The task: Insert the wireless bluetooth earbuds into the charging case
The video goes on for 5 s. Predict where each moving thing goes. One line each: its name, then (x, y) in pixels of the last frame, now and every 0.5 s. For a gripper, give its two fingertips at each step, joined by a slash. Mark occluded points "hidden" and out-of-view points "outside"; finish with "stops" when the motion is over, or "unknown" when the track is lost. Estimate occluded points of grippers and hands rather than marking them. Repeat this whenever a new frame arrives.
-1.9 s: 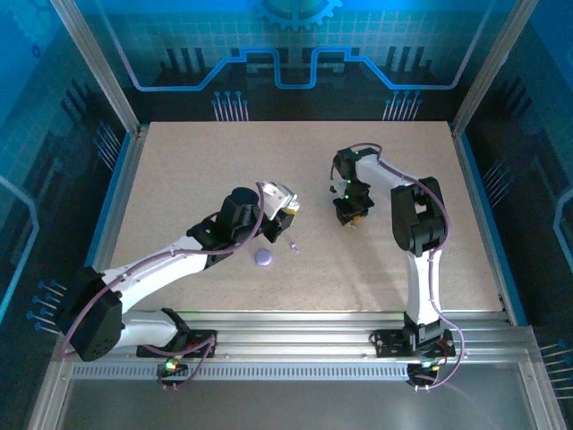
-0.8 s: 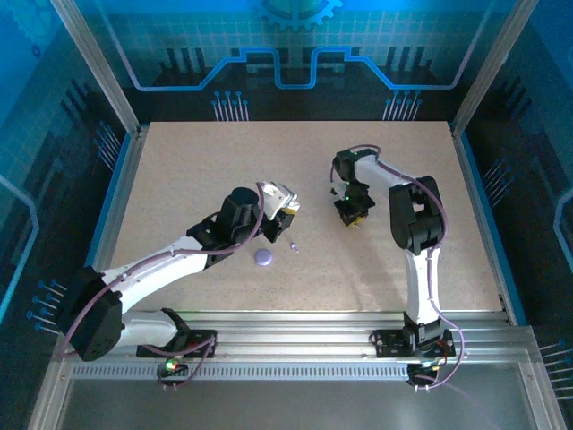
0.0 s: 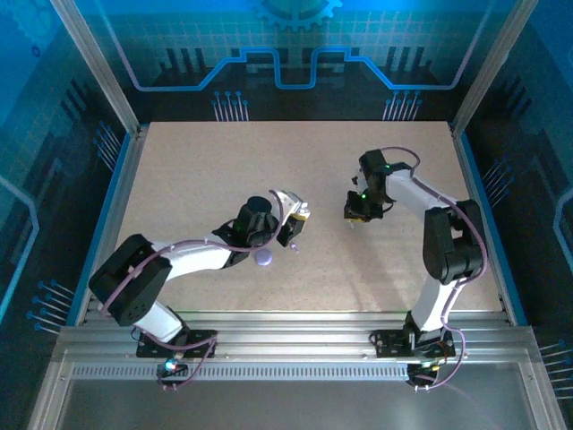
white charging case: (303, 211) (308, 217) (315, 214) (320, 211) (319, 210) (319, 210) (318, 210) (319, 210) (320, 205) stops
white earbud: (351, 224) (346, 223) (340, 213) (330, 206) (324, 204) (322, 204) (321, 205) (321, 206) (322, 202) (323, 198) (325, 204)
robot's left gripper: (300, 215)/(304, 219) (306, 221)/(309, 225) (314, 218)/(317, 221) (316, 216)/(320, 220) (317, 215)/(321, 218) (317, 214)/(321, 217) (316, 213)/(320, 216) (317, 213)/(321, 216) (318, 212)/(321, 215) (321, 203)/(325, 207) (323, 211)/(325, 216)
robot's right gripper: (348, 218)/(352, 219) (344, 217)/(347, 219) (341, 206)/(343, 209) (331, 201)/(334, 204) (326, 200)/(328, 203) (324, 200)/(326, 203) (323, 202)/(325, 205) (324, 203)/(328, 208) (329, 200)/(335, 208) (345, 196)/(355, 201) (351, 204)/(363, 196)

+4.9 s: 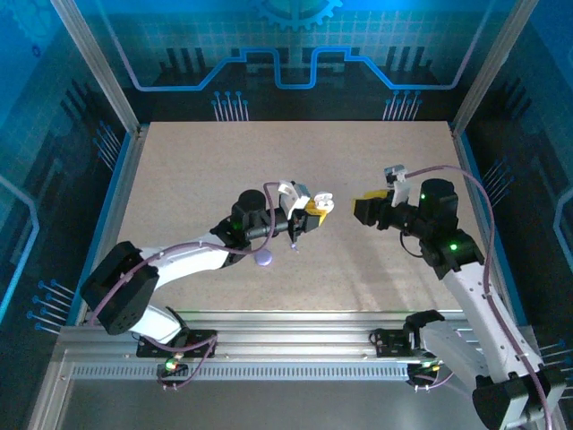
white charging case: (323, 202) (323, 209) (323, 216) (324, 215) (325, 214) (326, 213) (326, 213) (326, 213) (326, 216) stops
white earbud: (325, 202) (325, 210) (325, 217) (326, 216) (327, 216) (327, 215) (327, 215) (327, 215) hidden hidden hidden
robot's left gripper: (322, 207)/(325, 212) (323, 217)/(324, 223) (322, 220)/(323, 226) stops
robot's right gripper: (353, 200)/(365, 196) (354, 216)/(363, 197) (350, 232)/(354, 209) (341, 230)/(345, 208) (333, 233)/(334, 212) (332, 236)/(332, 215) (331, 236)/(331, 216) (331, 233)/(330, 215) (333, 230)/(333, 210) (331, 227)/(332, 212) (330, 224)/(330, 215)

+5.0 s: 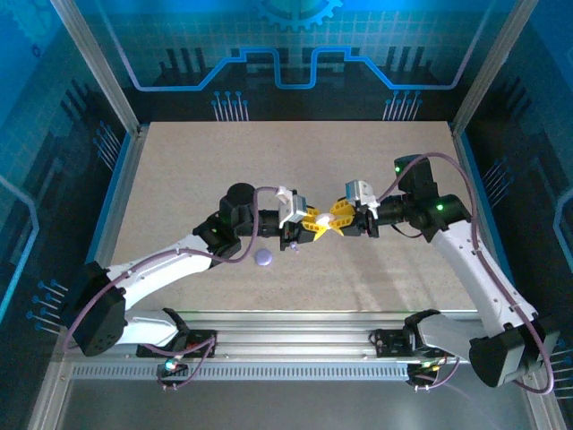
white charging case: (325, 220) (335, 215) (345, 210) (355, 204) (376, 206) (382, 209) (388, 212) (394, 215) stops
robot's left gripper: (325, 221)/(326, 227) (324, 218)/(326, 233) (318, 206)/(325, 233) (312, 202)/(323, 226) (313, 201)/(326, 223) (317, 200)/(330, 221) (319, 199)/(331, 220) stops
robot's right gripper: (330, 224)/(330, 215) (330, 225)/(330, 219) (340, 216)/(340, 212) (358, 202)/(359, 200) (376, 203)/(378, 202) (385, 209)/(387, 208) (391, 212)/(394, 211) (392, 212)/(397, 211) (394, 212)/(400, 212) stops

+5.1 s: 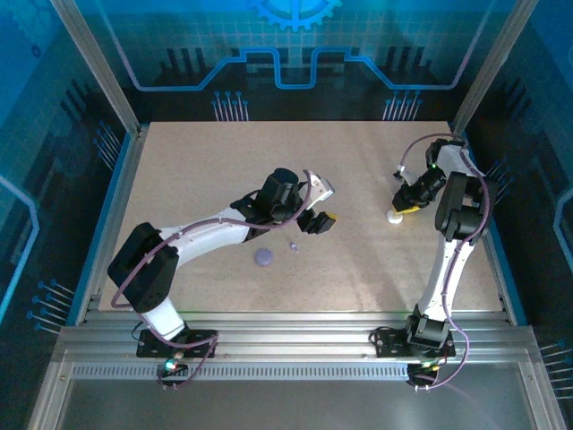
purple charging case: (263, 257) (263, 257) (263, 257) (263, 257) (263, 257) (263, 257) (263, 257) (264, 257) (264, 258) (268, 249) (274, 239)
robot's left gripper: (322, 197)/(334, 217) (318, 195)/(331, 215) (289, 200)/(308, 215) (254, 227)/(277, 230) (246, 247)/(269, 248) (249, 256)/(273, 256) (248, 256)/(272, 255) (253, 258)/(273, 257) (255, 258)/(272, 258) (256, 257)/(271, 257) (271, 228)/(285, 236)
robot's right gripper: (394, 213)/(402, 212) (396, 200)/(404, 199) (359, 212)/(368, 210) (336, 219)/(348, 218) (328, 224)/(340, 223) (326, 225)/(338, 224) (325, 225)/(337, 224) (325, 226)/(337, 225) (326, 226)/(338, 225) (326, 224)/(338, 223) (336, 205)/(346, 207)

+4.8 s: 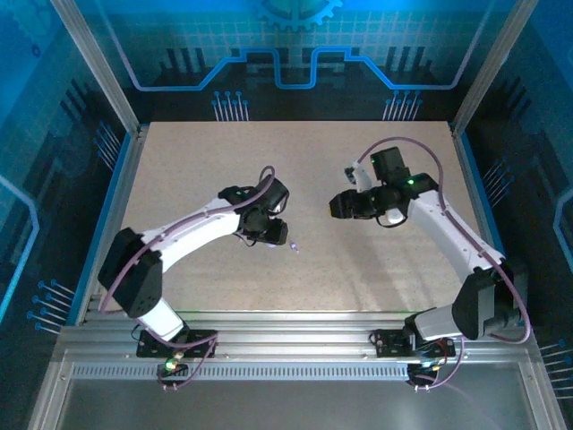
purple charging case: (271, 239) (279, 238) (285, 237) (287, 237) (290, 237) (291, 237) (291, 237) (292, 235) (308, 228) (315, 231) (310, 240)
robot's left gripper: (265, 237)/(280, 239) (279, 226)/(286, 240) (284, 228)/(288, 243) (288, 228)/(291, 243) (288, 229)/(292, 244) (290, 229)/(293, 244) (289, 230)/(293, 245) (289, 220)/(297, 249) (283, 222)/(290, 246) (290, 230)/(290, 251) (296, 237)/(294, 257)
robot's right gripper: (330, 212)/(341, 212) (330, 210)/(339, 214) (312, 231)/(319, 236) (297, 229)/(305, 234) (292, 231)/(299, 236) (290, 234)/(296, 238) (290, 236)/(293, 238) (293, 236)/(296, 237) (311, 228)/(313, 227) (325, 232)/(326, 227) (315, 245)/(315, 240)

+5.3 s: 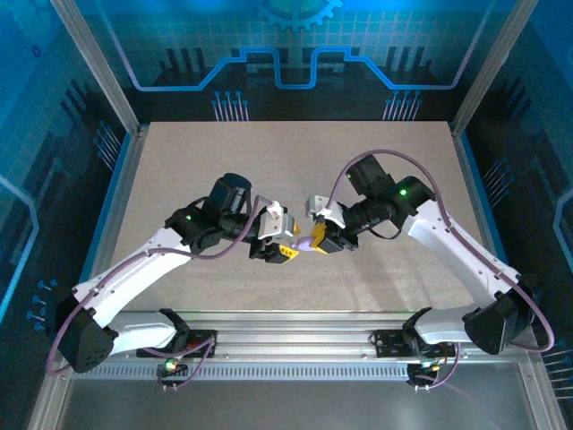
purple charging case: (306, 244) (305, 244) (307, 242) (312, 235) (316, 230) (317, 230) (314, 235) (308, 240) stops
robot's left gripper: (299, 234)/(297, 253) (301, 239)/(299, 252) (302, 239)/(301, 245) (308, 234)/(308, 239) (310, 227)/(310, 232) (310, 227)/(310, 240) (302, 233)/(302, 253) (305, 238)/(305, 254) (307, 238)/(306, 249) stops
robot's right gripper: (314, 246)/(313, 241) (311, 246)/(310, 241) (311, 248)/(310, 236) (325, 241)/(327, 223) (322, 239)/(322, 224) (322, 233)/(322, 229) (323, 239)/(322, 235) (317, 240)/(317, 237) (314, 241)/(313, 237) (314, 244)/(313, 234) (311, 244)/(310, 229)

